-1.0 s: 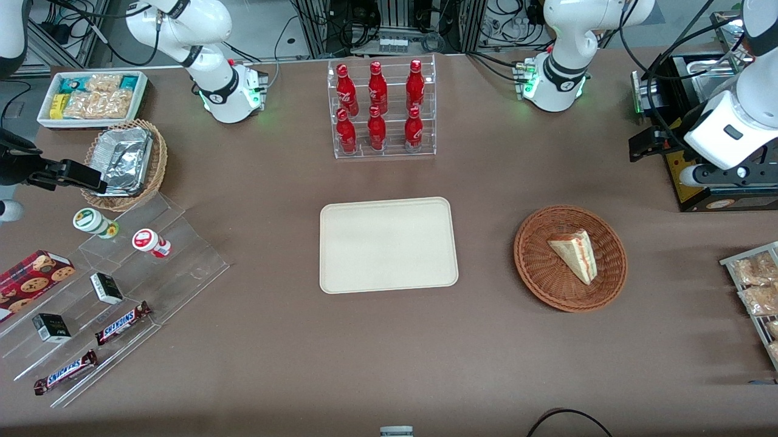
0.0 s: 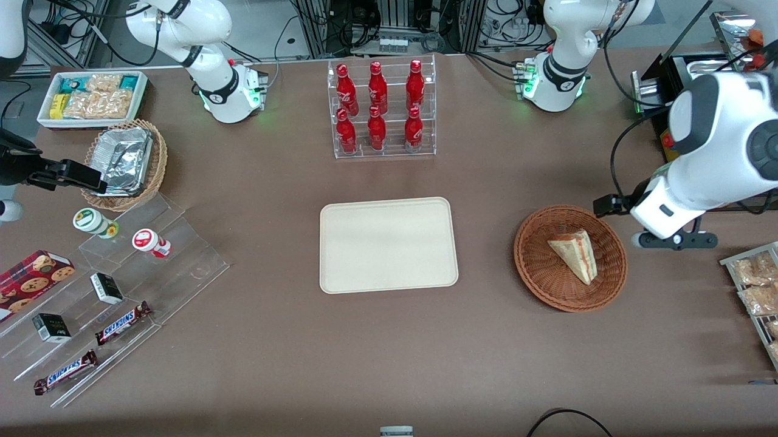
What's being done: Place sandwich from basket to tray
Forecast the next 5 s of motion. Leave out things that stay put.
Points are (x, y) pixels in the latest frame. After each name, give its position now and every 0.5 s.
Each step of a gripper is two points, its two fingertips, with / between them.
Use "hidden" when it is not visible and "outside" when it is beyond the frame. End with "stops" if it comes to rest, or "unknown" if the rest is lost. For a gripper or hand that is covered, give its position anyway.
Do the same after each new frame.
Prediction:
triangular sandwich: (576, 255) (576, 255) (576, 255) (576, 255) (576, 255) (573, 254) (548, 248) (477, 247) (422, 246) (386, 244) (385, 245)
gripper: (599, 214)/(641, 213) (579, 235)/(616, 235) (573, 244)/(607, 235) (569, 249)/(595, 232) (564, 253)/(589, 234) (570, 249)/(581, 241) (547, 237)/(553, 234) (469, 229)/(476, 229) (412, 229)/(418, 229) (380, 232)/(386, 232) (380, 233)/(386, 232)

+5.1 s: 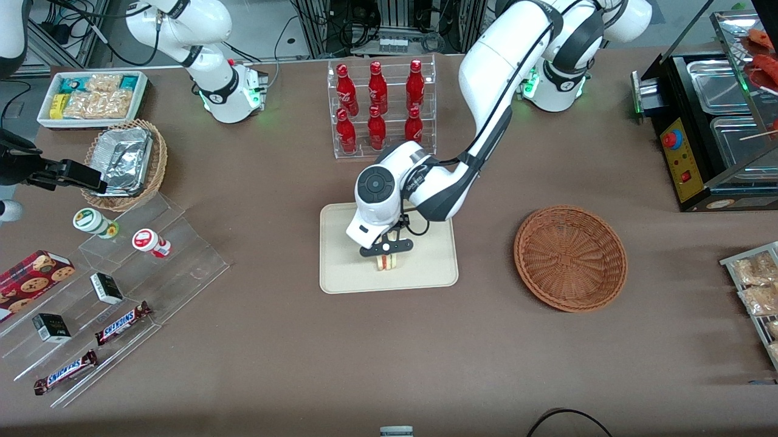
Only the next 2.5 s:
gripper: (382, 233)/(388, 232) (384, 234)/(390, 232) (376, 238)/(397, 233) (368, 228)/(404, 221) (407, 231)/(446, 228) (510, 231)/(553, 230)

